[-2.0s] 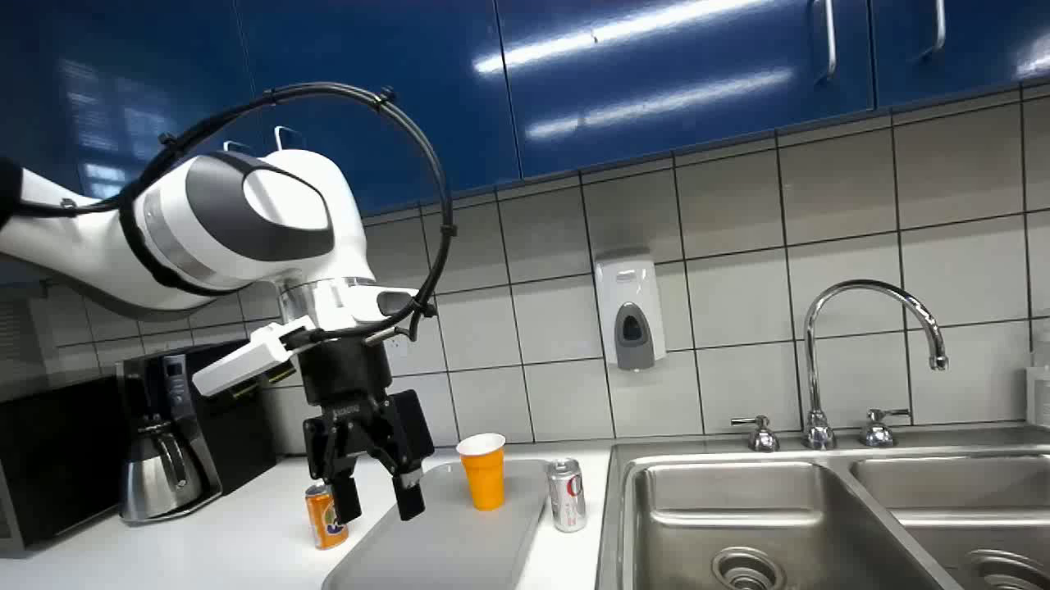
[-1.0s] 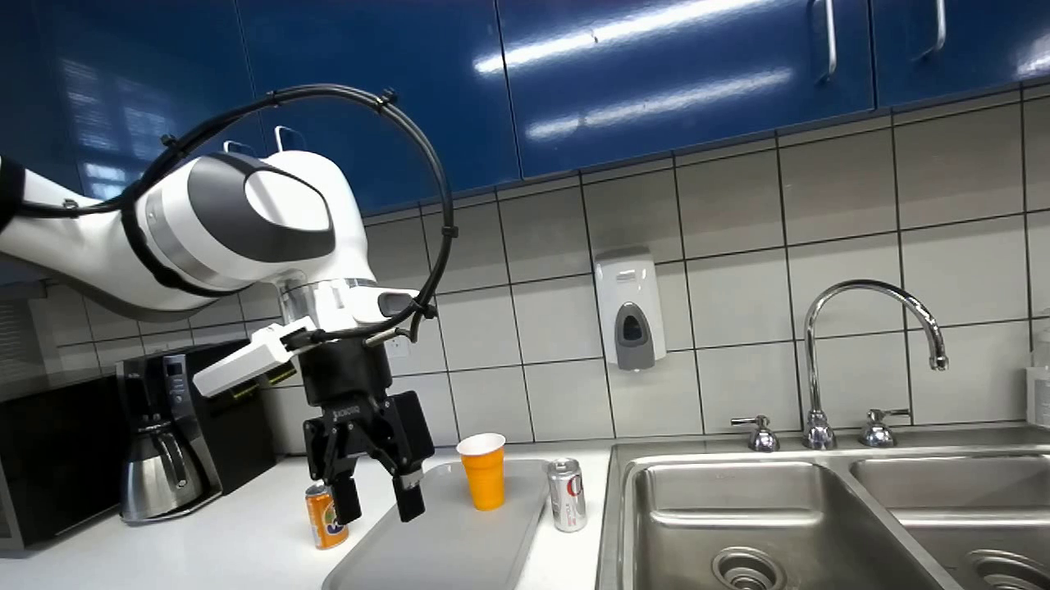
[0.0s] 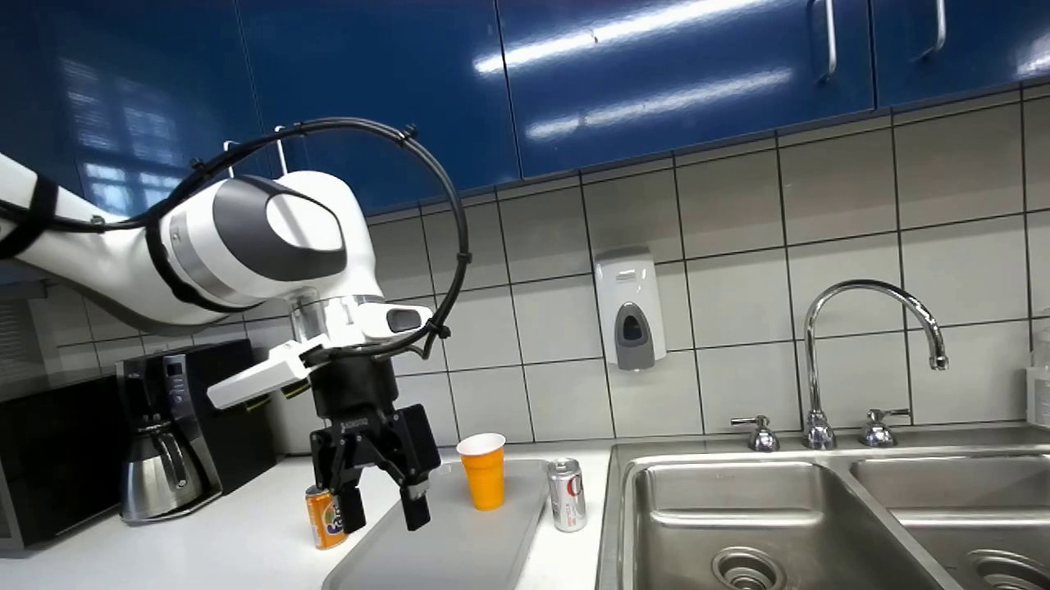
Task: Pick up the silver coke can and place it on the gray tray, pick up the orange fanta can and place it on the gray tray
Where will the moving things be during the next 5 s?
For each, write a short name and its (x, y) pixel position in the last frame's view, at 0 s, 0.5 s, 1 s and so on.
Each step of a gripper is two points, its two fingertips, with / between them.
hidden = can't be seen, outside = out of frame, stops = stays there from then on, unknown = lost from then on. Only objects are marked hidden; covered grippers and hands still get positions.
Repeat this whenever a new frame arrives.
gripper: (421, 525)/(358, 530) (445, 533)/(383, 538) (481, 513)/(422, 521) (516, 474)/(461, 484) (538, 448)/(486, 460) (572, 426)/(521, 439) (599, 431)/(548, 443) (600, 443)/(549, 453) (593, 447)/(543, 457) (591, 460)/(541, 469) (596, 470)/(545, 479)

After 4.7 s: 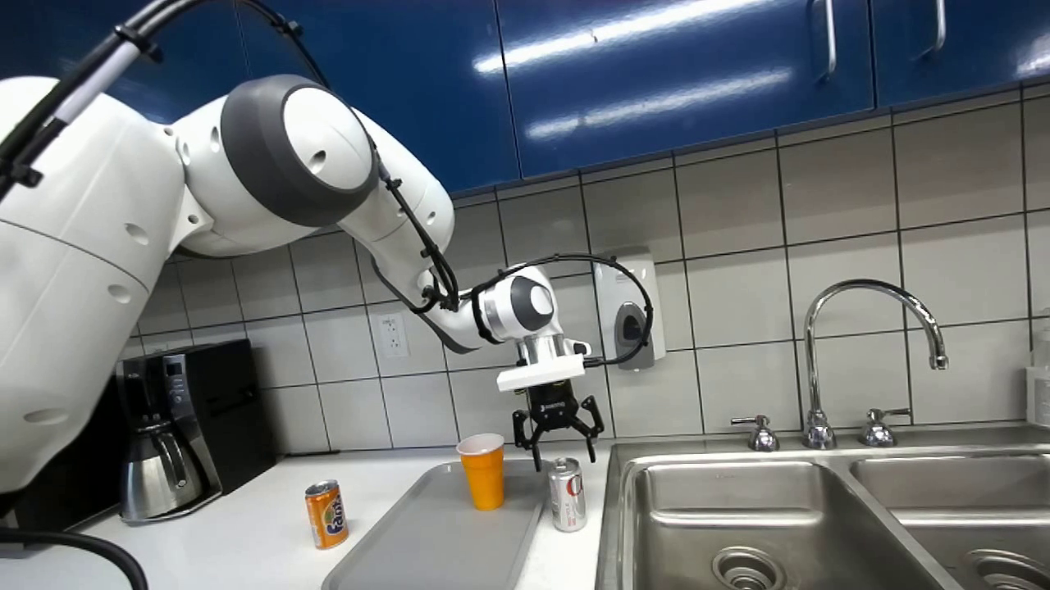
silver coke can: (566, 495) (566, 495) (566, 495) (566, 495) (566, 495) (567, 495) (569, 494) (568, 487) (562, 472) (541, 485) (519, 496)
gripper: (593, 463)/(543, 472) (596, 470)/(546, 479) (596, 470)/(546, 479) (596, 472)/(547, 482) (597, 481)/(547, 491) (597, 490)/(547, 500) (591, 496)/(557, 503) (590, 495)/(556, 503) (583, 473)/(549, 482) (565, 485)/(530, 495) (538, 493)/(504, 506)

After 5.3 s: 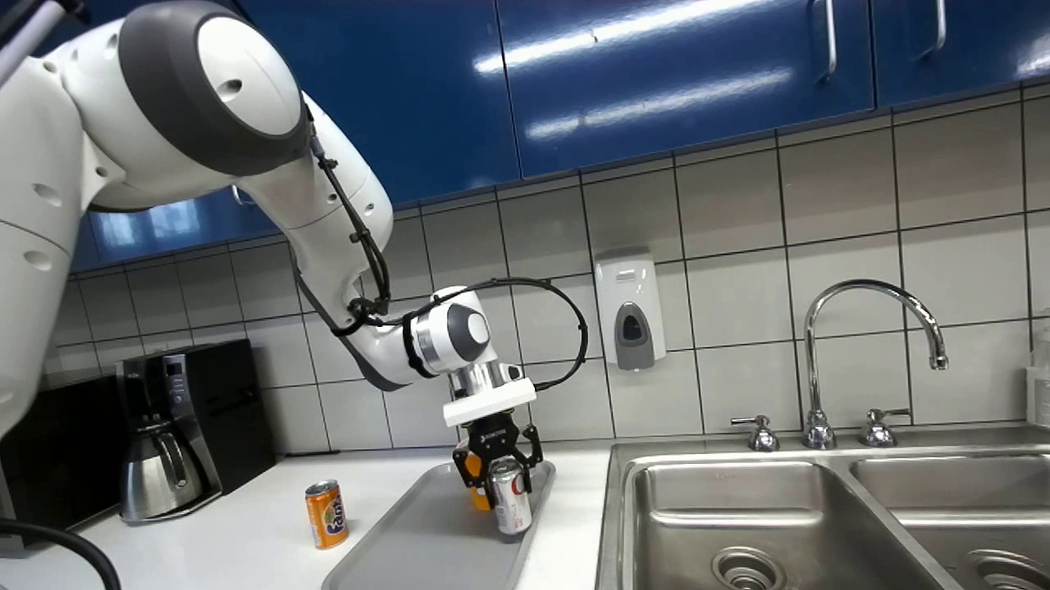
gripper: (529, 494)/(496, 508) (514, 501)/(481, 515) (517, 500)/(478, 517) (523, 483)/(473, 505) (522, 461)/(472, 482) (501, 474)/(447, 491) (474, 475)/(421, 493) (426, 487)/(375, 501) (381, 494)/(335, 507) (331, 500)/(292, 507) (336, 494)/(301, 499)

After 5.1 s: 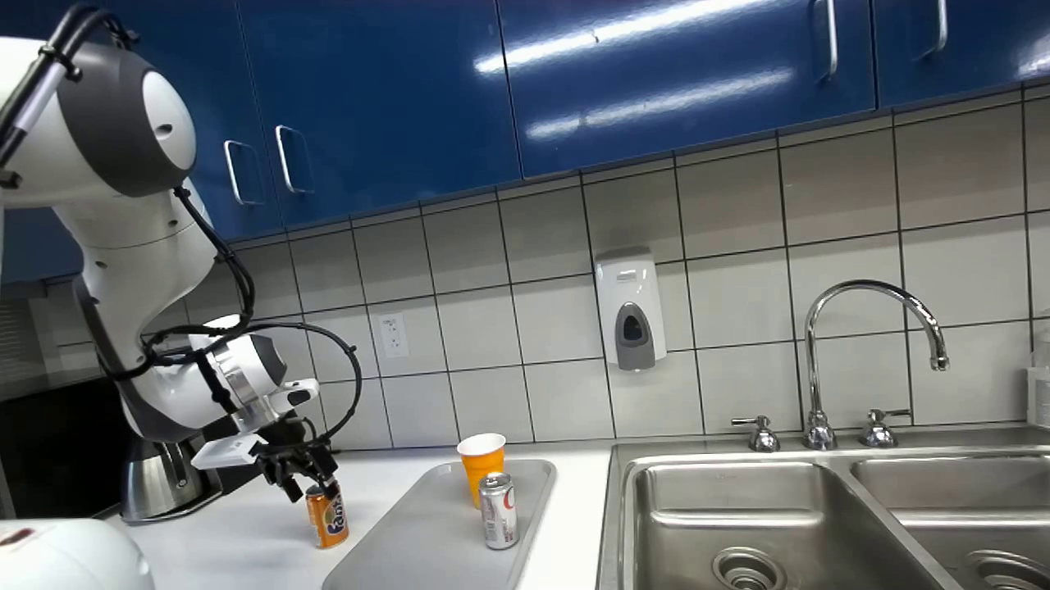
gripper: (334, 493)/(299, 498) (331, 494)/(297, 499) (336, 492)/(304, 497) (338, 497)/(306, 502) (345, 498)/(311, 503) (352, 506)/(317, 510) stops

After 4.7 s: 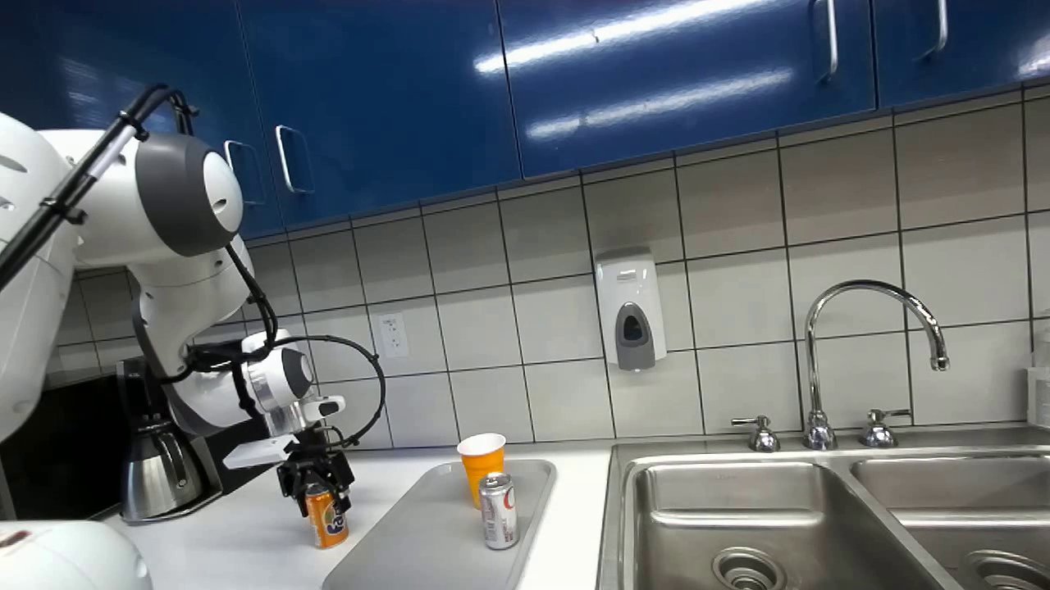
orange fanta can: (326, 513) (324, 513) (319, 514) (313, 514) (313, 499) (316, 480) (328, 472) (365, 471) (388, 489) (397, 509) (402, 515)
gripper: (346, 507)/(310, 513) (345, 511)/(313, 516) (343, 512)/(317, 516) (336, 513)/(310, 517) (325, 502)/(299, 506) (335, 479)/(310, 483) (347, 472)/(322, 475) (382, 471)/(358, 472) (411, 488)/(388, 488) (412, 514)/(390, 513) (419, 517)/(397, 515)

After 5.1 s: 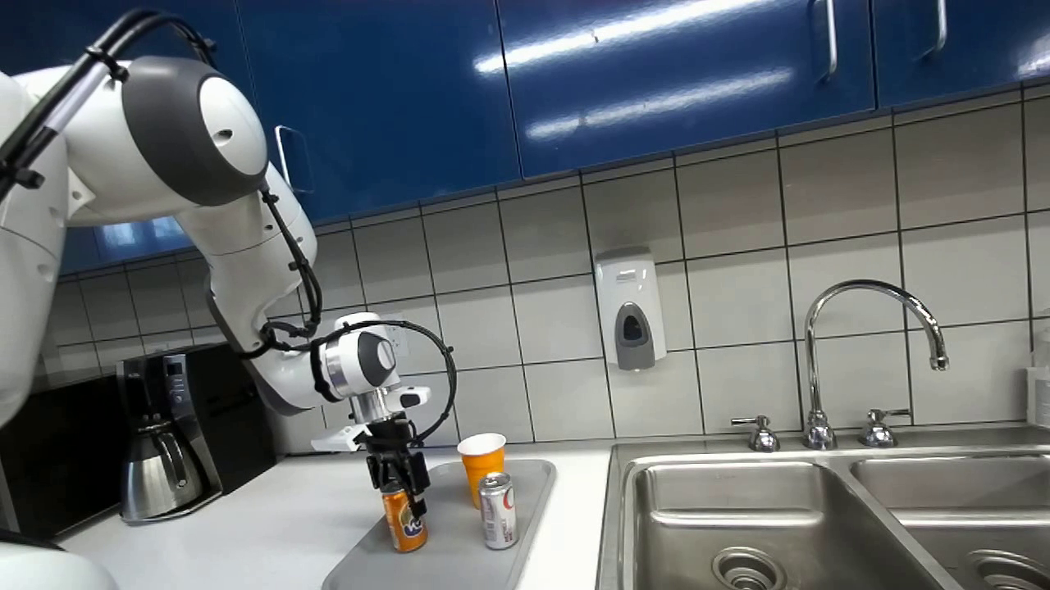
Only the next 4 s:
gripper: (421, 514)/(396, 511) (424, 504)/(395, 501) (416, 483)/(386, 481) (410, 463)/(380, 461) (406, 458)/(374, 458) (393, 463)/(358, 465) (379, 481)/(342, 482) (372, 486)/(336, 484) (371, 487)/(336, 485)

